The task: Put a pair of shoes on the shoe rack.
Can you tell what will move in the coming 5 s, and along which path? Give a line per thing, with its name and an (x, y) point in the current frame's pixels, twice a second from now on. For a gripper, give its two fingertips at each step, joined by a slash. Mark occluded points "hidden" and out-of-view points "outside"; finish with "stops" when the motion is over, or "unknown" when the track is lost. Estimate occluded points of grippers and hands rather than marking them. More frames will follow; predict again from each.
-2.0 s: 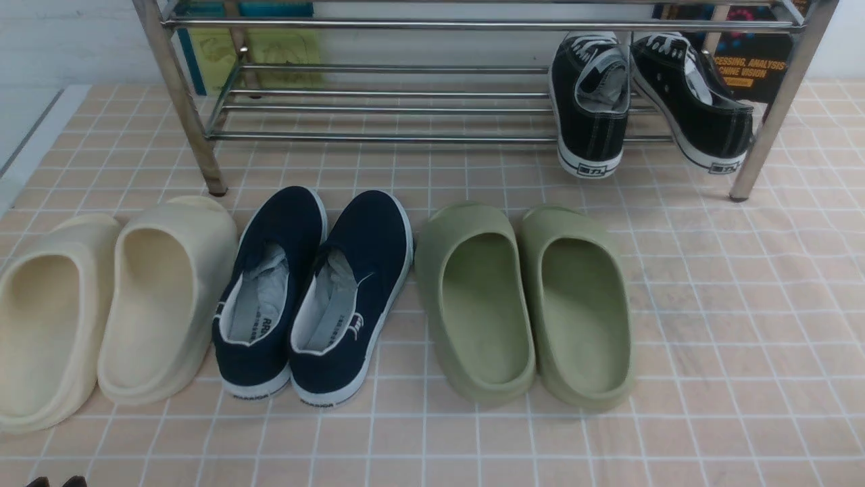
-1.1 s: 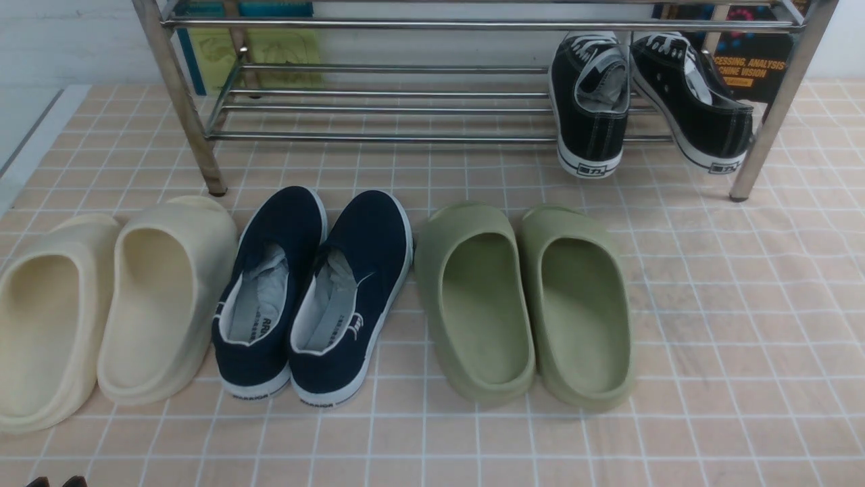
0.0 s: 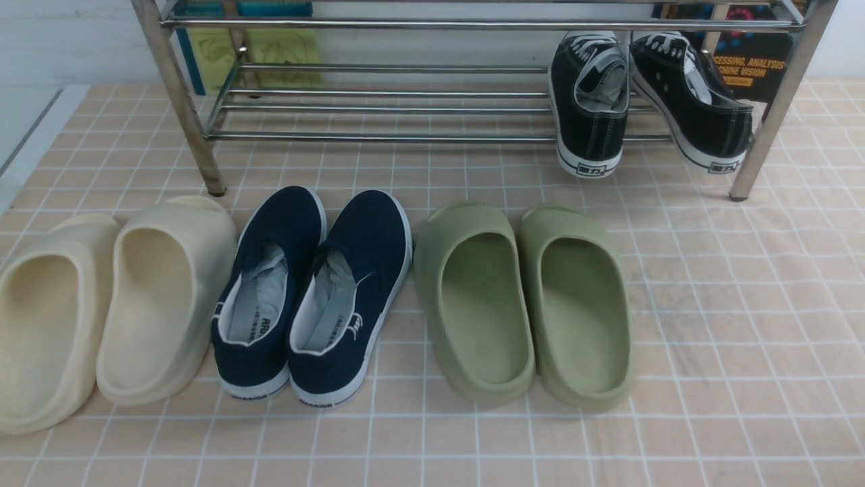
navy slip-on shoe: (269, 291) (269, 291) (269, 291) (266, 291) (260, 227) (278, 123) (306, 106) (289, 96) (281, 97) stops
robot's left gripper: outside outside (121, 257)/(145, 257) (213, 272)/(257, 284) (229, 234)/(234, 234) (279, 104)/(284, 104) (303, 79)/(308, 79) (284, 56)/(304, 53) (240, 49)/(283, 48) (343, 114)/(344, 114) (290, 120)/(291, 120)

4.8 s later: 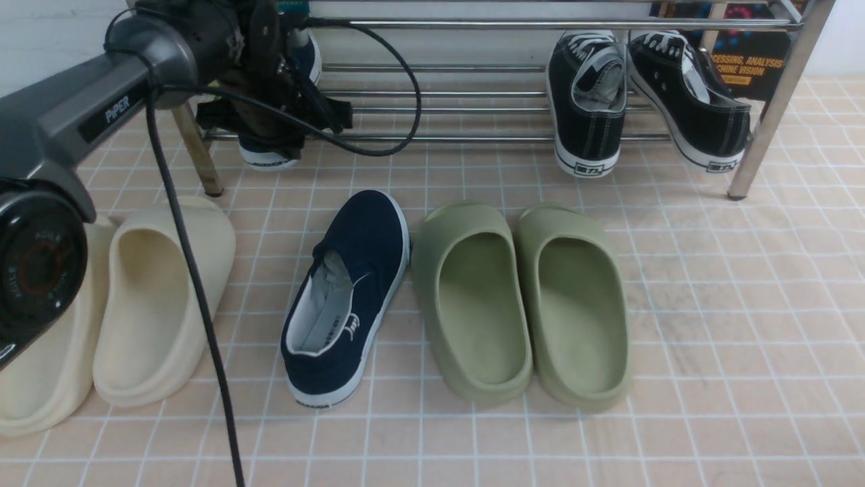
navy slip-on shoe: (346, 296) (346, 296) (346, 296) (346, 296) (352, 219) (361, 132) (365, 120) (369, 108) (370, 103) (368, 102) (359, 101)
robot's left gripper: (315, 133)/(316, 133) (273, 116)/(275, 116) (328, 287)/(342, 289) (311, 266)/(353, 275) (336, 250)/(339, 251) (359, 104)/(362, 104) (366, 76)/(369, 75) (345, 66)/(383, 63) (406, 88)/(407, 88) (408, 128)/(410, 129) (366, 94)/(367, 94)

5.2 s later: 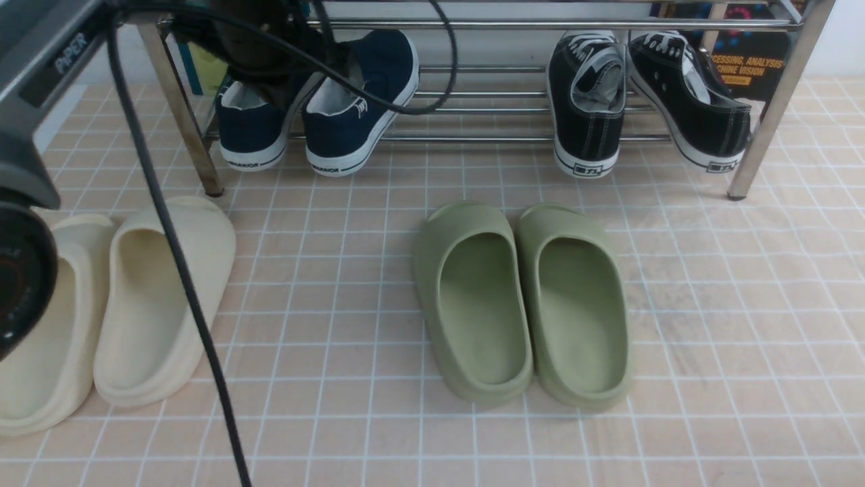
robot's left gripper: (303, 85)/(304, 86) (351, 153)/(353, 154) (332, 144)/(336, 144) (272, 137)/(276, 138) (246, 75)/(251, 76) (113, 133)/(117, 133) (67, 405)/(71, 405) (72, 423)/(76, 423) (58, 473)/(64, 473) stops

